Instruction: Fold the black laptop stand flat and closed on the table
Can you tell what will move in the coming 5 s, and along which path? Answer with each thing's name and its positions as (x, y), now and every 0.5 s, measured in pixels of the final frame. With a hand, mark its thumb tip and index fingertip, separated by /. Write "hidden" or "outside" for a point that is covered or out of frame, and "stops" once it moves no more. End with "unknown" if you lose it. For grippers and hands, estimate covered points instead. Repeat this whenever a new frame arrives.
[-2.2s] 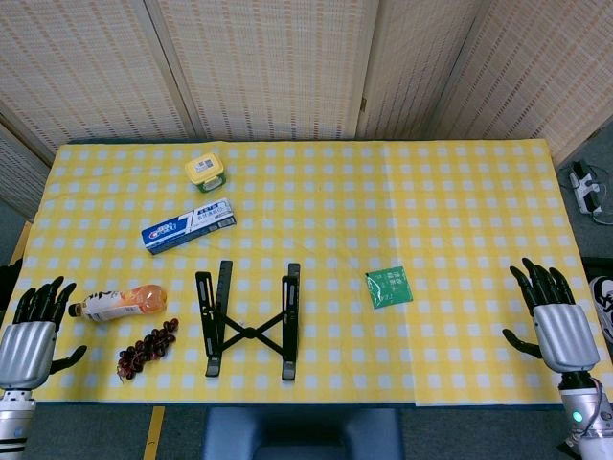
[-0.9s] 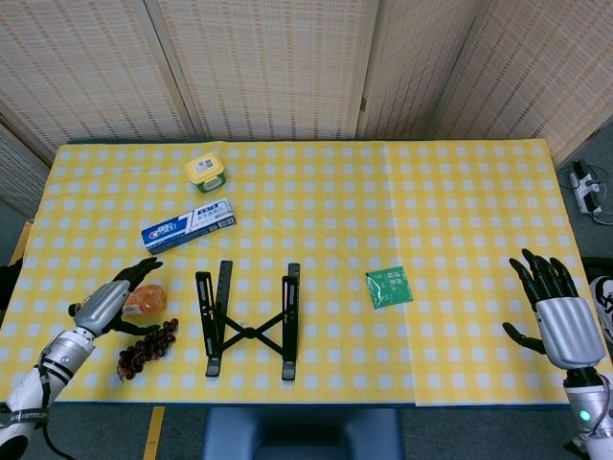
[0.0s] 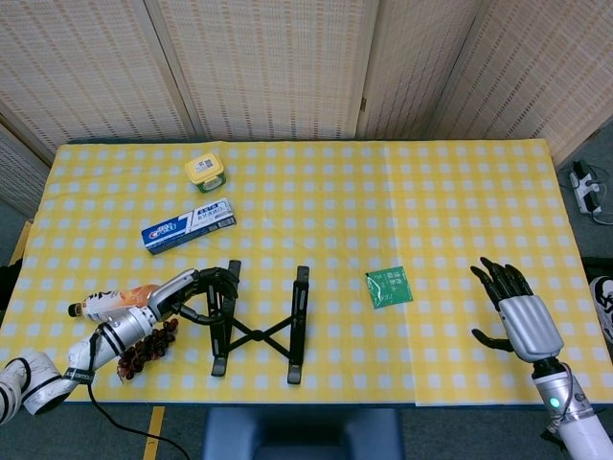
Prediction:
black folding laptop stand: (260, 321) (259, 328) (258, 333) (258, 335) stops
left robot hand: (221, 319)/(236, 295) (216, 340)/(230, 311) (206, 363)/(223, 338) (204, 375)/(223, 346) (204, 375)/(221, 347) (202, 374)/(217, 349) (202, 371)/(217, 347) (202, 365)/(221, 330) (204, 356)/(226, 314) (205, 351)/(225, 308) (197, 359)/(212, 326)
right robot hand: (472, 331)/(471, 266) (425, 347)/(417, 281) (357, 366)/(337, 298) (310, 372)/(286, 314) (300, 376)/(274, 328) (303, 376)/(274, 338) (304, 379)/(275, 348) (304, 384)/(277, 353) (305, 389)/(277, 351) (305, 394)/(275, 344) (302, 403)/(264, 341)

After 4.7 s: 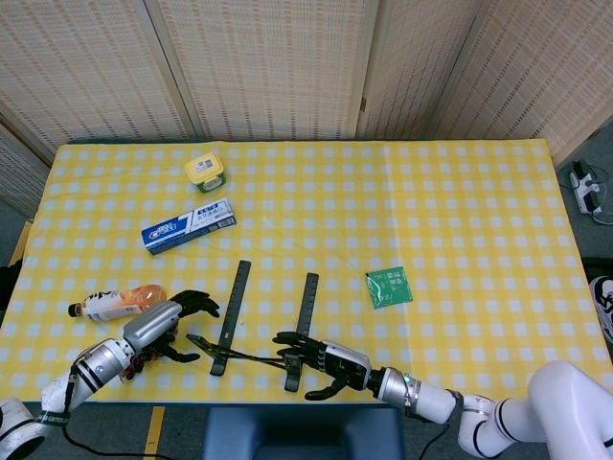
left robot hand: (199, 356)/(218, 315) (195, 361)/(208, 333) (202, 361)/(210, 341) (210, 364)/(215, 351) (210, 363)/(214, 352) (211, 362)/(215, 354) (212, 363)/(216, 355) (212, 362)/(219, 349) (208, 358)/(225, 323) (195, 350)/(212, 303) (191, 342)/(208, 293)
right robot hand: (305, 396)/(273, 340) (301, 407)/(259, 342) (299, 412)/(257, 347) (300, 410)/(260, 345) (300, 409)/(261, 345) (301, 407)/(262, 344) (301, 406)/(263, 344) (302, 406)/(264, 342) (301, 399)/(267, 335) (296, 375)/(271, 310) (305, 327)/(293, 263)

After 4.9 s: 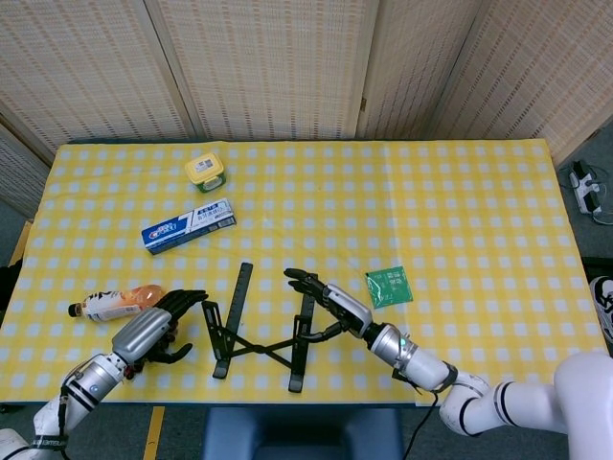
black folding laptop stand: (262, 335) (267, 329) (267, 329) (267, 329) (267, 329) (268, 329) (271, 330) (276, 332) stops
left robot hand: (192, 345)/(208, 295) (189, 331)/(207, 283) (205, 312)/(229, 270) (220, 300)/(251, 256) (225, 299)/(256, 256) (229, 303)/(258, 258) (234, 306)/(261, 260) (242, 310)/(267, 262) (256, 310)/(280, 261) (248, 303)/(268, 251) (228, 293)/(242, 237)
right robot hand: (298, 336)/(284, 272) (331, 289)/(332, 225) (336, 327)/(324, 253) (345, 352)/(322, 321) (335, 359)/(312, 338) (329, 358)/(305, 338) (322, 356)/(298, 337) (312, 351)/(287, 333) (301, 347)/(277, 328) (300, 351)/(264, 329) (299, 356)/(252, 333)

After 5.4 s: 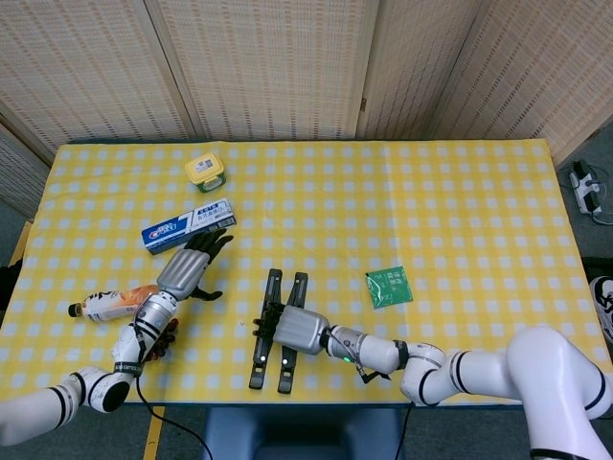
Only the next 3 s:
black folding laptop stand: (279, 331) (279, 331) (285, 330) (288, 324) stops
left robot hand: (222, 293)/(233, 237) (218, 291)/(228, 236) (215, 291)/(225, 235) (204, 288)/(212, 231) (169, 284)/(171, 226) (117, 297)/(108, 238) (94, 324)/(79, 264)
right robot hand: (293, 349)/(253, 333) (292, 347)/(249, 330) (291, 342)/(258, 328) (306, 328)/(266, 306) (363, 309)/(330, 266) (472, 304)/(471, 243) (518, 329)/(536, 265)

